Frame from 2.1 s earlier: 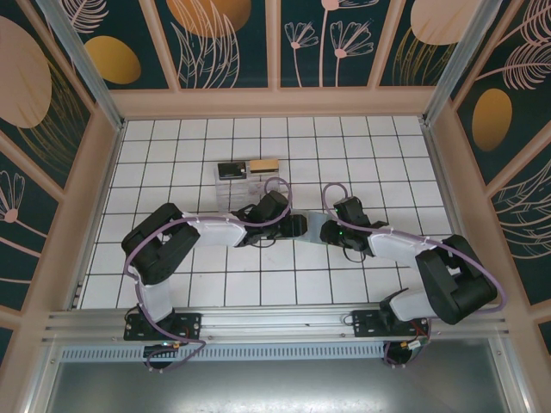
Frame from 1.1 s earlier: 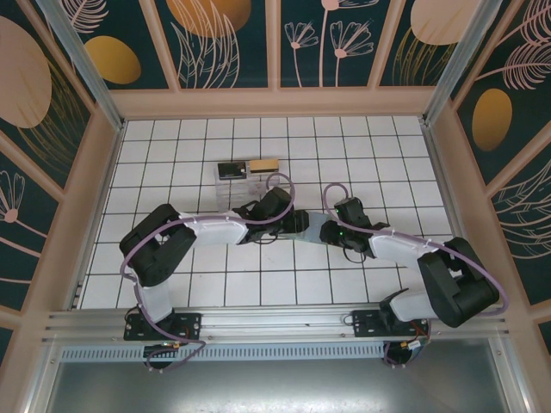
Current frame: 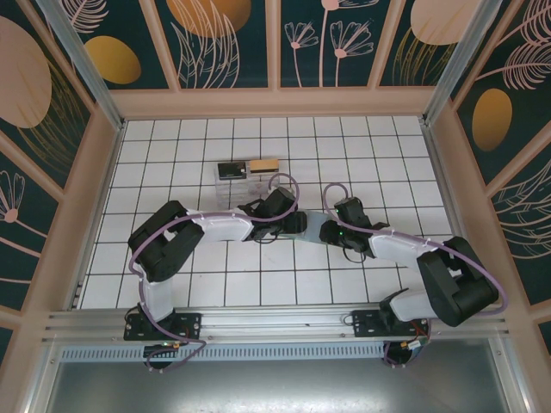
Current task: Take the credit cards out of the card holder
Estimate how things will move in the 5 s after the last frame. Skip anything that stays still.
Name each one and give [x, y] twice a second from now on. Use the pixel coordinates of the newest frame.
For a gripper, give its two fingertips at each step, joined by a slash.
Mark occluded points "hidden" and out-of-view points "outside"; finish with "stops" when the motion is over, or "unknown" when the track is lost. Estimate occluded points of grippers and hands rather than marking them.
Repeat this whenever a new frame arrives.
robot's left gripper: [289, 220]/[305, 220] [294, 222]/[313, 222] [295, 221]/[319, 221] [300, 220]/[322, 221] [316, 221]/[336, 222] [300, 212]/[310, 213] [288, 213]/[289, 213] [286, 218]/[287, 218] stops
robot's right gripper: [322, 233]/[332, 234] [322, 233]/[332, 234] [322, 233]/[332, 234] [322, 233]/[332, 234] [335, 227]/[345, 229] [327, 221]/[335, 223] [315, 221]/[316, 222] [305, 219]/[306, 220] [303, 221]/[303, 221] [306, 224]/[306, 224] [304, 217]/[309, 219]

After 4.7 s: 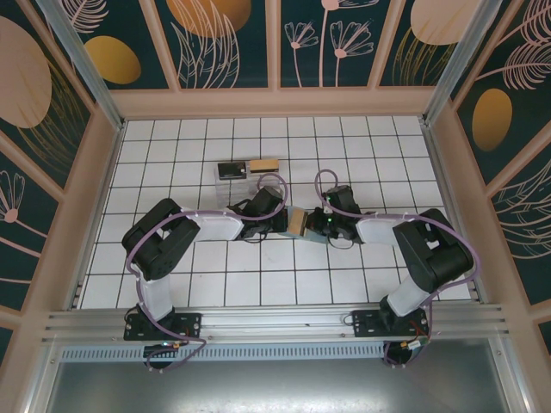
gold card with black stripe: [299, 223] [299, 222] [299, 222] [298, 222] [303, 222] [308, 223] [311, 224] [312, 225] [310, 224] [306, 217] [299, 200]
robot's left gripper: [286, 219]/[286, 219] [286, 219]/[286, 219] [286, 219]/[286, 219] [286, 219]/[286, 219] [286, 219]/[286, 219] [286, 219]/[286, 219] [282, 218]/[289, 218] [282, 216]/[289, 216] [281, 219]/[288, 219] [281, 219]/[288, 219] [275, 215]/[291, 214]
robot's right gripper: [306, 223]/[307, 223] [304, 216]/[309, 218] [305, 222]/[310, 225] [303, 223]/[307, 224] [305, 224]/[306, 224] [317, 225]/[317, 225] [322, 222]/[323, 222] [318, 226]/[319, 226] [313, 223]/[315, 225] [312, 224]/[312, 224] [319, 219]/[320, 220]

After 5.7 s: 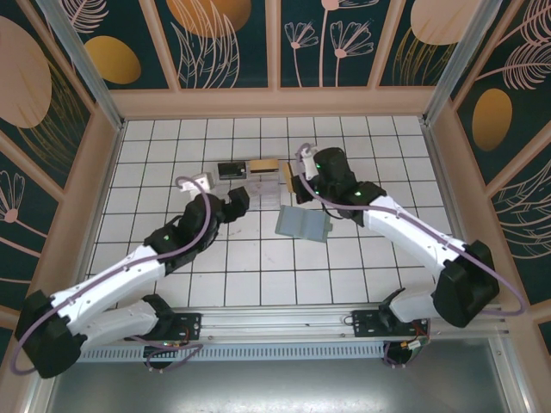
gold card with black stripe: [289, 177] hidden hidden hidden hidden hidden hidden hidden hidden [263, 165] [263, 165]
robot's left gripper: [211, 196]/[239, 187] [195, 210]/[222, 201] [192, 214]/[218, 205] [191, 215]/[218, 206] [191, 216]/[218, 207] [191, 216]/[218, 207] [191, 217]/[218, 208] [191, 217]/[218, 208] [193, 217]/[220, 208] [225, 218]/[249, 213] [257, 216]/[273, 213]
robot's right gripper: [293, 180]/[294, 179] [279, 172]/[280, 171] [272, 168]/[272, 167] [268, 171]/[268, 170] [265, 167]/[265, 166] [265, 170]/[265, 169] [265, 173]/[265, 166] [266, 165]/[266, 157] [268, 159]/[270, 150] [313, 167]/[322, 166] [324, 220]/[333, 222]

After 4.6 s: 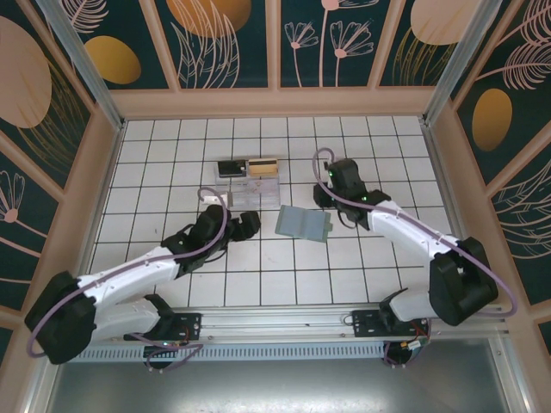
robot's left gripper: [236, 217]/[256, 213] [263, 216]/[278, 213] [280, 218]/[294, 216] [280, 223]/[295, 221] [289, 224]/[303, 223] [282, 215]/[298, 214] [283, 217]/[299, 216] [287, 221]/[302, 221] [295, 221]/[309, 221] [291, 213]/[306, 213] [283, 218]/[298, 218]
robot's right gripper: [318, 191]/[326, 190] [322, 220]/[332, 222] stops

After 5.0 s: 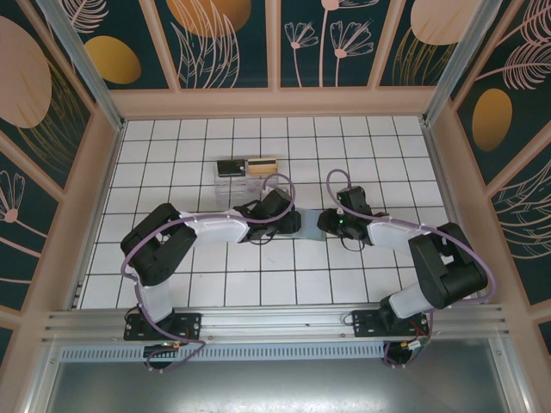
robot's left gripper: [283, 218]/[298, 218] [281, 220]/[296, 220] [287, 221]/[303, 221] [292, 222]/[308, 222] [282, 217]/[298, 217] [280, 221]/[296, 221] [281, 222]/[297, 222] [289, 222]/[304, 222] [287, 222]/[312, 222] [288, 222]/[313, 222] [288, 217]/[313, 218]
robot's right gripper: [320, 222]/[328, 224] [320, 222]/[328, 224] [320, 222]/[328, 224] [320, 222]/[328, 224] [320, 222]/[328, 225] [320, 223]/[328, 225] [320, 223]/[328, 225] [320, 222]/[328, 224] [320, 222]/[328, 224] [333, 215]/[342, 218] [333, 216]/[342, 219]

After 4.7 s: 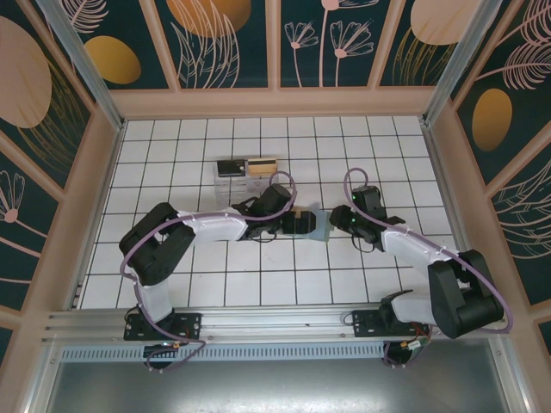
robot's left gripper: [289, 220]/[314, 220] [282, 213]/[307, 214] [282, 211]/[284, 211] [282, 217]/[283, 218] [283, 218]/[284, 218] stops
robot's right gripper: [333, 216]/[342, 219] [330, 214]/[336, 216] [314, 217]/[316, 218] [307, 224]/[309, 225] [301, 219]/[302, 219] [304, 223]/[304, 223] [303, 222]/[303, 222] [301, 223]/[302, 223] [304, 223]/[305, 223] [308, 223]/[308, 223] [306, 216]/[307, 217]

